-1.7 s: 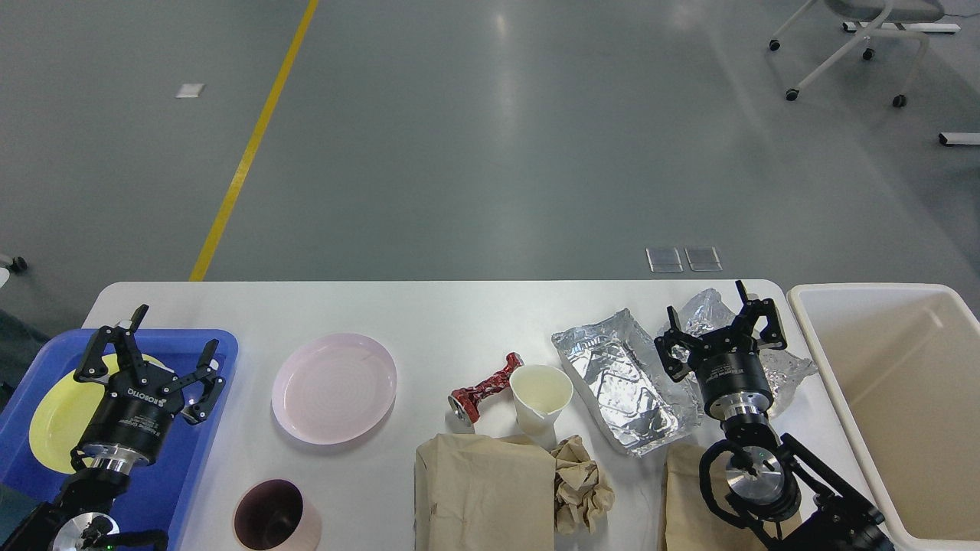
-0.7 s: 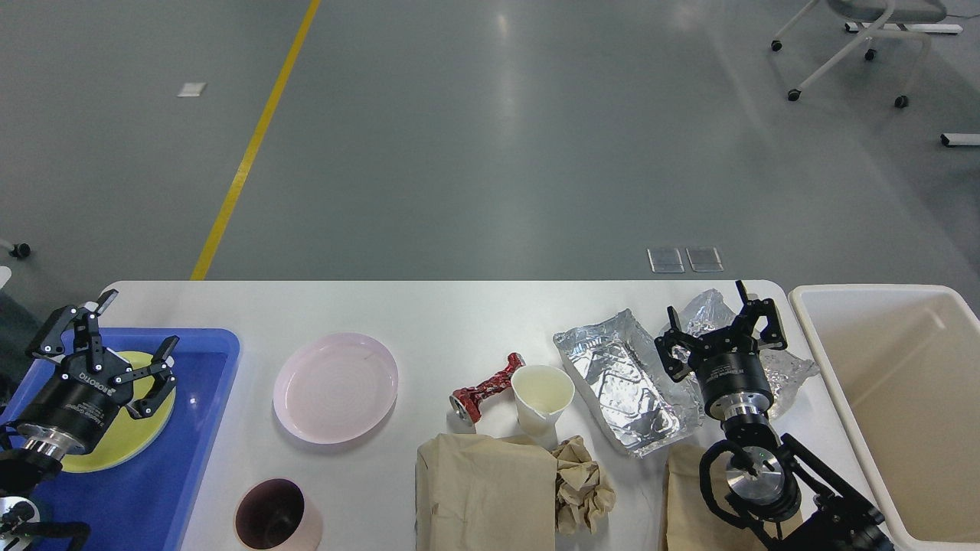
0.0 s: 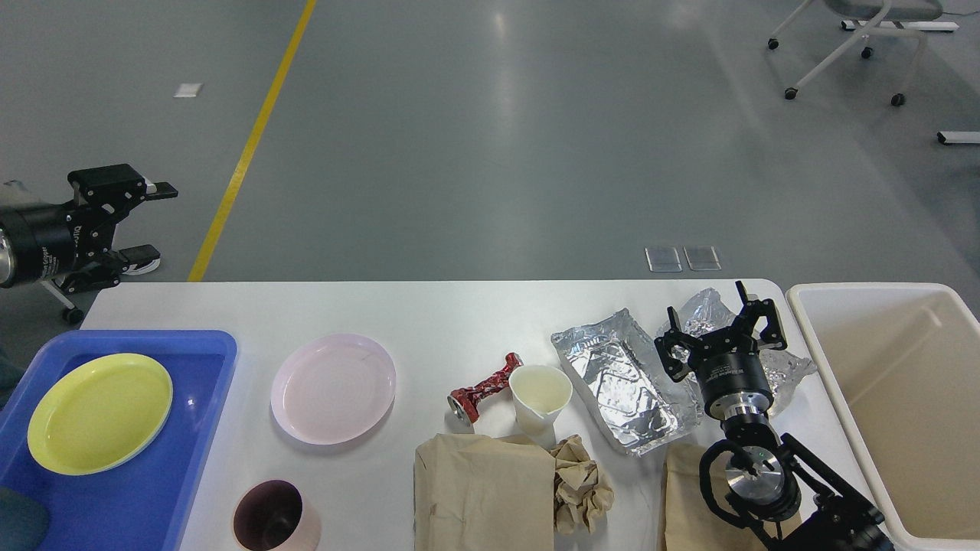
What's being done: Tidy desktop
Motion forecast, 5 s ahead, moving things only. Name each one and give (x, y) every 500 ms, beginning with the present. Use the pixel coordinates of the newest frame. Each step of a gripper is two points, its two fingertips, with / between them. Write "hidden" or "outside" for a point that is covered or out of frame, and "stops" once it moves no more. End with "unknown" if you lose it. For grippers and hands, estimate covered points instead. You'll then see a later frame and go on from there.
pink mug: (277, 520) (277, 520) (277, 520) (277, 520) (277, 520) (277, 520) (277, 520) (277, 520) (273, 512) (261, 488) (216, 428)
robot's left gripper: (176, 189)/(159, 245) (233, 230)/(165, 248) (302, 276)/(213, 279) (247, 294)/(136, 303) (268, 350)/(168, 356) (255, 458)/(176, 469) (246, 505)/(175, 510) (252, 510)/(217, 513) (244, 520)/(243, 520) (230, 506)/(228, 506) (178, 431)/(176, 431)

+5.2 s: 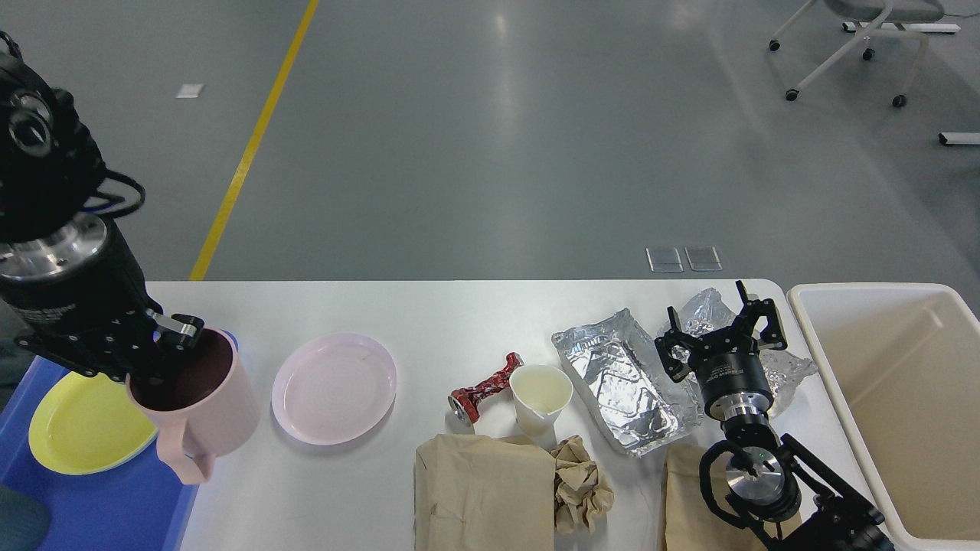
pink mug: (194, 403) (135, 382) (116, 430) (101, 495) (96, 512) (106, 508) stops
robot's left gripper: (156, 384)/(154, 384) (120, 350)/(118, 350) (77, 456)/(75, 456) (60, 493)/(58, 493) (59, 519)/(56, 520) (110, 491)/(37, 511) (64, 515)/outside (132, 367)/(40, 374) (265, 283)/(163, 291) (289, 287)/(189, 297) (318, 312)/(238, 327)

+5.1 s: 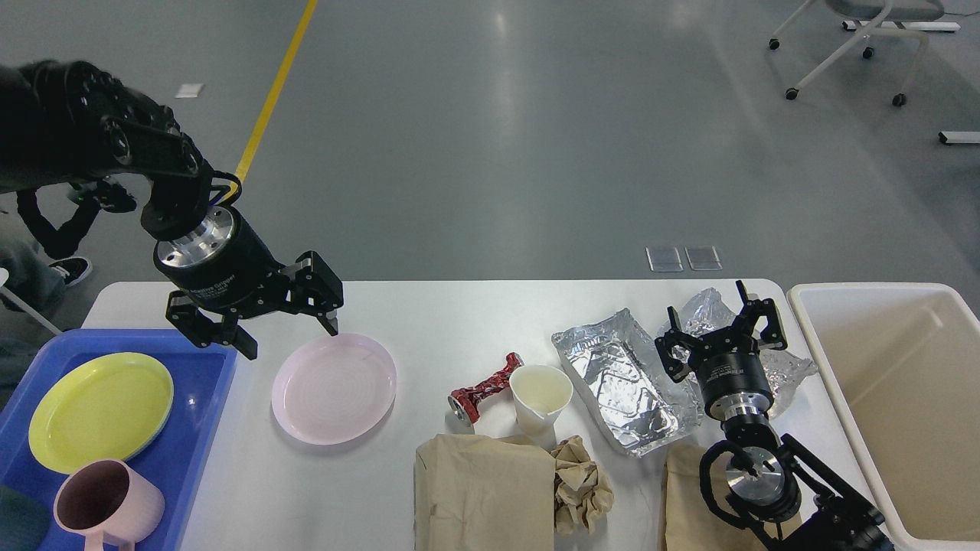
pink plate: (334, 389) (334, 389) (334, 389) (334, 389) (334, 389) (334, 389) (334, 389) (355, 404) (345, 396) (318, 350) (293, 297)
robot's left gripper: (328, 325)/(255, 347) (293, 385)/(235, 421) (292, 397)/(246, 438) (275, 396)/(241, 430) (291, 406)/(261, 433) (296, 414)/(276, 433) (294, 424)/(281, 437) (297, 440)/(297, 440) (284, 430)/(284, 430) (246, 389)/(246, 389) (226, 317)/(226, 317)

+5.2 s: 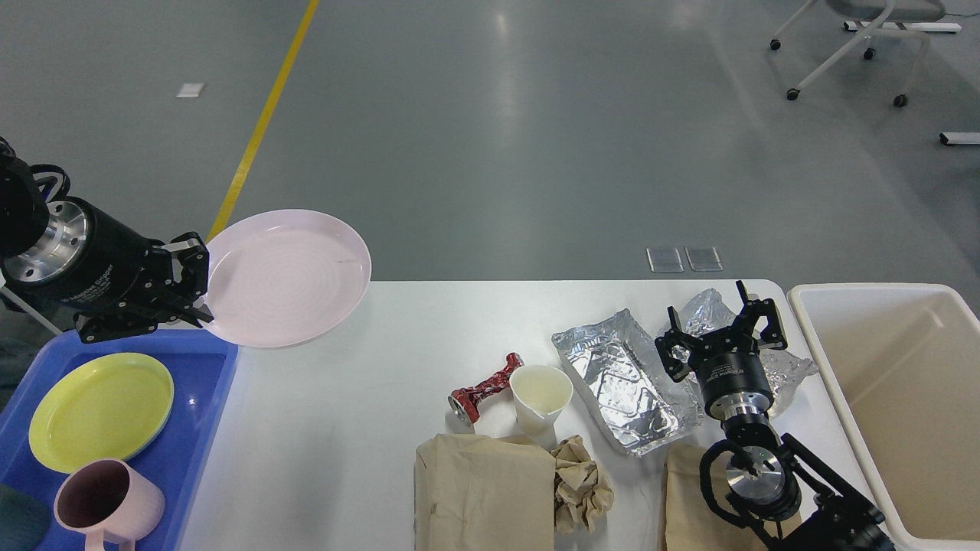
pink plate: (285, 279) (147, 312) (73, 366) (76, 402) (87, 405) (93, 409) (101, 410) stops
robot's left gripper: (206, 317)/(206, 317) (61, 351)/(61, 351) outside (11, 449)/(11, 449) (25, 453)/(25, 453) (47, 422)/(2, 476) (50, 360)/(2, 419) (83, 210)/(58, 273) (134, 76)/(185, 142) (134, 176)/(203, 207) (161, 229)/(230, 250)

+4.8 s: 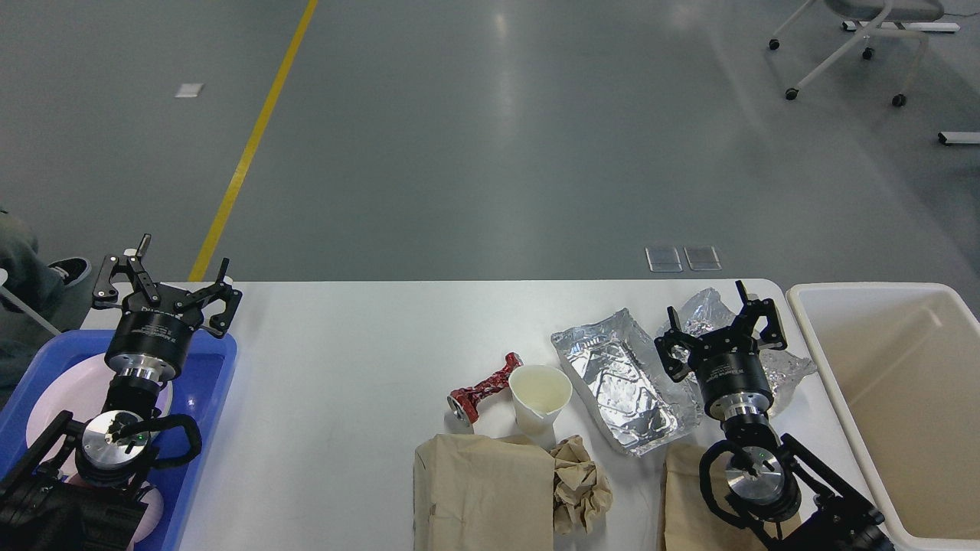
robot's left gripper: (163, 225)/(232, 247) (163, 208)/(233, 230) (138, 210)/(213, 223) (198, 247)/(265, 266) (187, 240)/(255, 254) (176, 243)/(246, 252) stops
robot's right gripper: (730, 278)/(670, 303) (730, 278)/(670, 303) (730, 278)/(670, 303) (730, 278)/(670, 304) (730, 278)/(670, 304) (730, 278)/(670, 304) (730, 278)/(670, 304) (730, 278)/(670, 304) (810, 226)/(739, 247) (833, 222)/(761, 244) (828, 225)/(753, 244)

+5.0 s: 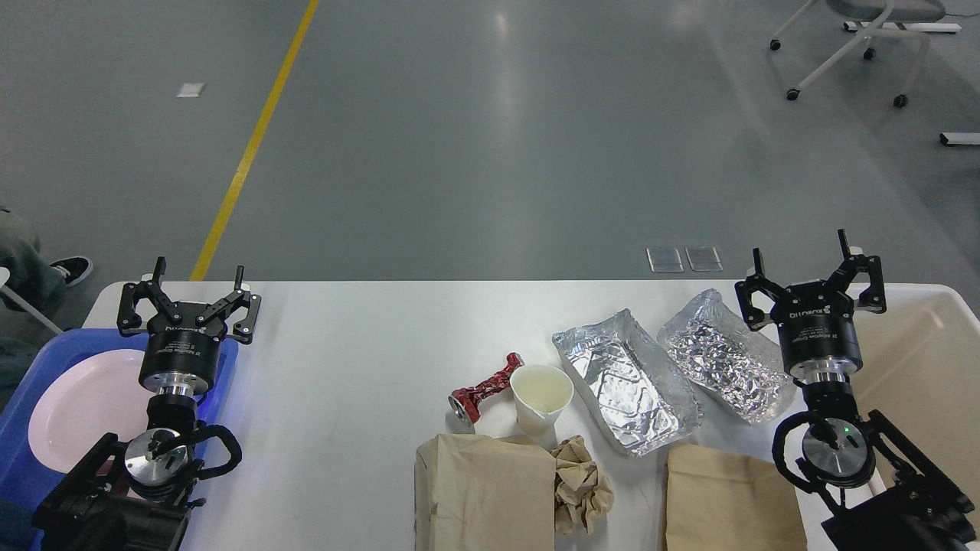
robot's right gripper: (828, 225)/(753, 244) (824, 239)/(751, 259) (815, 172)/(757, 215) (699, 151)/(712, 202) (647, 243)/(711, 266) (716, 317)/(818, 313) (736, 355)/(842, 352) (789, 448)/(884, 469) (763, 520)/(845, 536) outside outside

